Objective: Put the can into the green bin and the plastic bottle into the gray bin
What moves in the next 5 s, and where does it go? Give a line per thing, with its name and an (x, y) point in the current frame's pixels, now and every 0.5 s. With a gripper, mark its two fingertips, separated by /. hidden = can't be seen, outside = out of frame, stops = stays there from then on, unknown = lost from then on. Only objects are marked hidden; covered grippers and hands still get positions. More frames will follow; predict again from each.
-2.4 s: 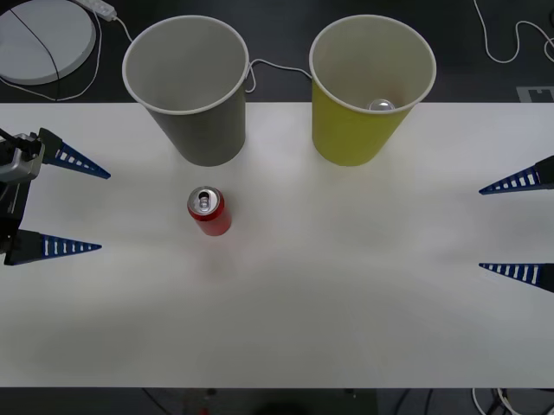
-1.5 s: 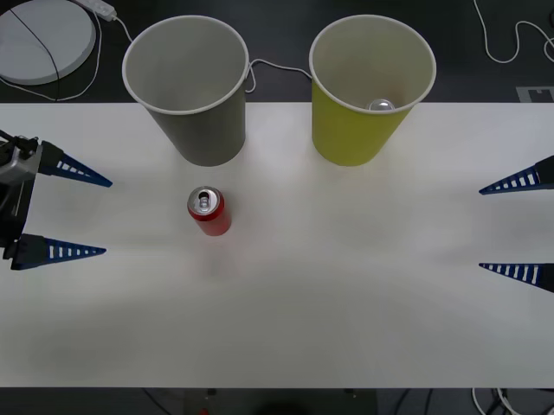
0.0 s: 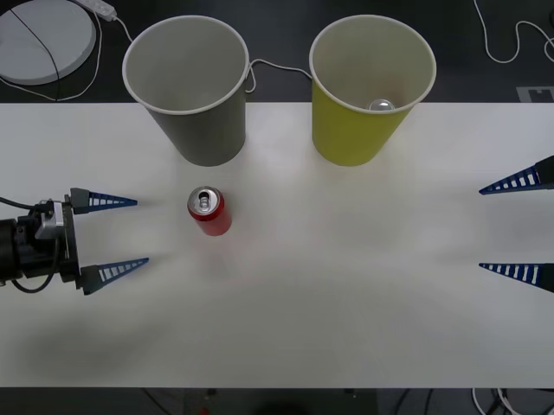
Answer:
red soda can: (209, 211) (209, 211) (209, 211) (209, 211) (209, 211) (209, 211) (211, 209) (211, 207) (191, 204) (160, 201) (127, 197)
robot's left gripper: (148, 260)/(138, 207) (168, 257)/(156, 208) (191, 249)/(176, 202) (210, 244)/(193, 198) (224, 239)/(206, 194) (234, 233)/(215, 189) (233, 223)/(221, 196) (230, 213)/(226, 203) (216, 211)/(212, 201) (184, 214)/(182, 203) (143, 209)/(142, 197)

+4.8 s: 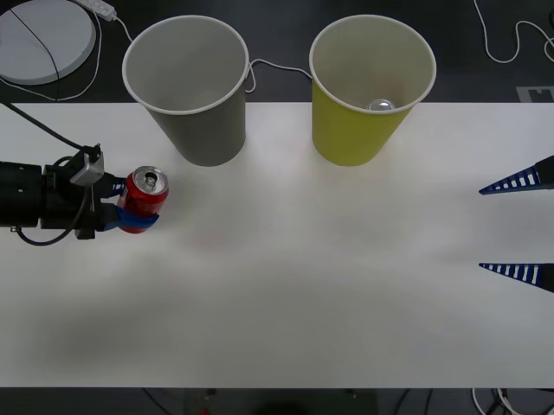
red soda can: (142, 200) (109, 188) (85, 169) (113, 141) (179, 94) (283, 50) (358, 25) (395, 15) (399, 13) (356, 72) (365, 108)
robot's left gripper: (159, 211)/(157, 200) (120, 205)/(118, 193) (106, 185)/(102, 172) (130, 164)/(126, 150) (192, 119)/(188, 104) (294, 66)/(288, 54) (374, 40)/(366, 28) (402, 30)/(391, 19) (404, 29)/(393, 19) (433, 41)/(384, 2) (387, 18)/outside

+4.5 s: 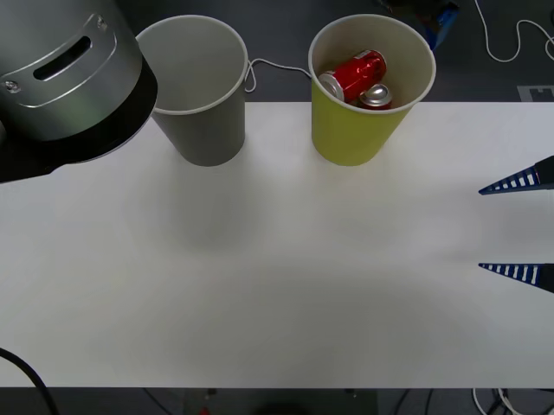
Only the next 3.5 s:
red soda can: (353, 76) (366, 110) (370, 113) stops
robot's left gripper: (432, 41)/(383, 1) (383, 17)/outside (293, 35)/outside (200, 82)/(182, 32) (129, 145)/(122, 85) (94, 202)/(102, 137) (85, 227)/(96, 161) (83, 235)/(93, 169)

